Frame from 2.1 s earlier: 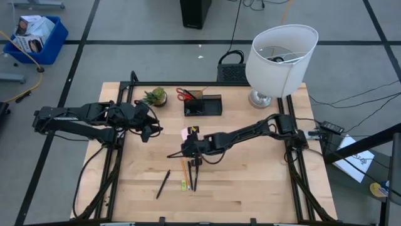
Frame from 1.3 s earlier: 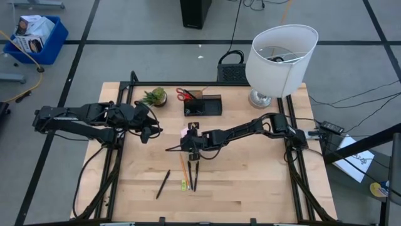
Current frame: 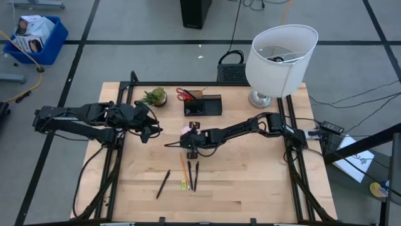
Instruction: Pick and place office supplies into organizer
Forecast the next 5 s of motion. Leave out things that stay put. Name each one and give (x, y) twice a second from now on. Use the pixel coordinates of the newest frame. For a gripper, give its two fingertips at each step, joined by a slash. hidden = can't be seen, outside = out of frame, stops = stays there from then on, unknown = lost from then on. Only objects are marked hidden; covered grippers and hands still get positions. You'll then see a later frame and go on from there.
pink sticky note pad: (189, 132) (197, 131) (204, 128) (210, 119) hidden hidden hidden hidden hidden (212, 107) (212, 107)
robot's left gripper: (160, 123)/(163, 130) (160, 123)/(163, 130) (161, 122)/(163, 129) (161, 122)/(164, 129) (161, 122)/(164, 129) (161, 122)/(164, 129) (162, 121)/(164, 127) (162, 121)/(164, 127) (161, 126)/(164, 132) (163, 128)/(166, 132) (171, 142)/(176, 146)
robot's right gripper: (187, 138)/(187, 136) (193, 136)/(193, 136) (201, 130)/(201, 130) (207, 114)/(207, 114) (209, 105)/(209, 105) (206, 104)/(206, 104) (208, 103)/(209, 102) (206, 106)/(209, 102) (199, 115)/(203, 111) (222, 122)/(224, 119) (243, 130)/(242, 127)

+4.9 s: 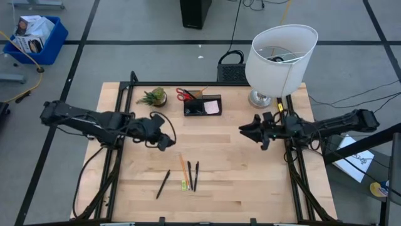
black pen: (164, 184) (164, 184) (164, 184) (164, 184) (164, 184) (164, 184) (164, 184) (164, 184) (164, 184) (168, 176) (178, 156)
robot's left gripper: (171, 139)/(176, 143) (166, 157)/(171, 160) (158, 171)/(166, 173) (163, 170)/(172, 173) (165, 170)/(174, 174) (164, 171)/(173, 175) (164, 173)/(172, 177) (165, 173)/(172, 176) (168, 174)/(171, 175) (172, 170)/(173, 171) (178, 158)/(180, 158)

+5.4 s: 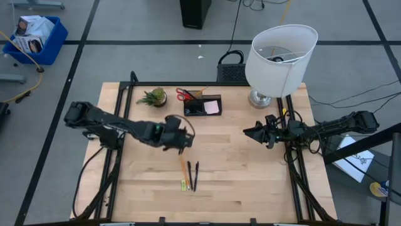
black pen: (185, 141) (187, 113) (190, 92) (190, 92) (191, 95) hidden (190, 97) stops
robot's left gripper: (185, 130)/(187, 131) (195, 100)/(197, 101) (192, 72)/(193, 73) (195, 76)/(197, 77) (198, 76)/(200, 78) (194, 81)/(199, 83) (194, 108)/(198, 111) (180, 137)/(184, 139) (181, 152)/(186, 157) (176, 178)/(182, 180) (183, 184)/(189, 185)

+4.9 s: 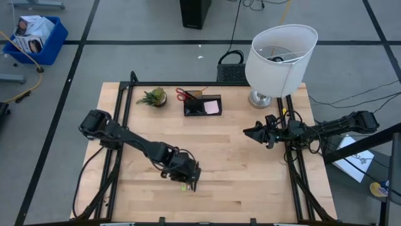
robot's left gripper: (186, 183)/(191, 184) (181, 185)/(186, 186) (182, 186)/(187, 187) (180, 187)/(187, 188) (180, 186)/(187, 187) (180, 186)/(187, 187) (183, 186)/(186, 187) (181, 183)/(184, 184) (183, 166)/(185, 167) (187, 139)/(189, 140) (185, 119)/(186, 121)

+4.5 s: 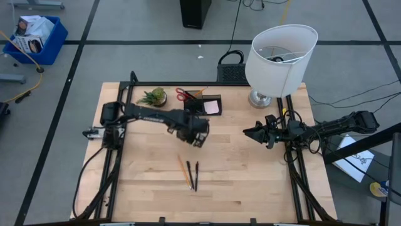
robot's left gripper: (187, 139)/(189, 140) (185, 119)/(186, 121) (192, 102)/(192, 105) (195, 104)/(195, 106) (193, 109)/(193, 111) (192, 106)/(193, 110) (189, 110)/(192, 117) (187, 140)/(190, 145) (200, 161)/(207, 163) (192, 169)/(202, 171) (193, 164)/(203, 167)

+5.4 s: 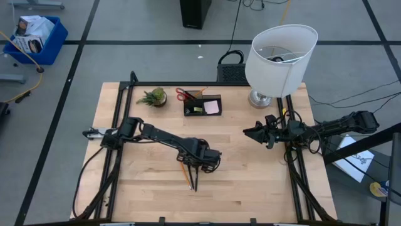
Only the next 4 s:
black pen: (197, 176) (197, 176) (198, 174) (199, 171) (200, 164) (201, 128) (200, 98) stops
robot's left gripper: (193, 164)/(202, 168) (194, 164)/(201, 167) (197, 164)/(201, 166) (198, 164)/(200, 165) (203, 154)/(205, 155) (203, 116)/(205, 118) (196, 73)/(198, 75) (200, 72)/(202, 73) (198, 78)/(200, 79)

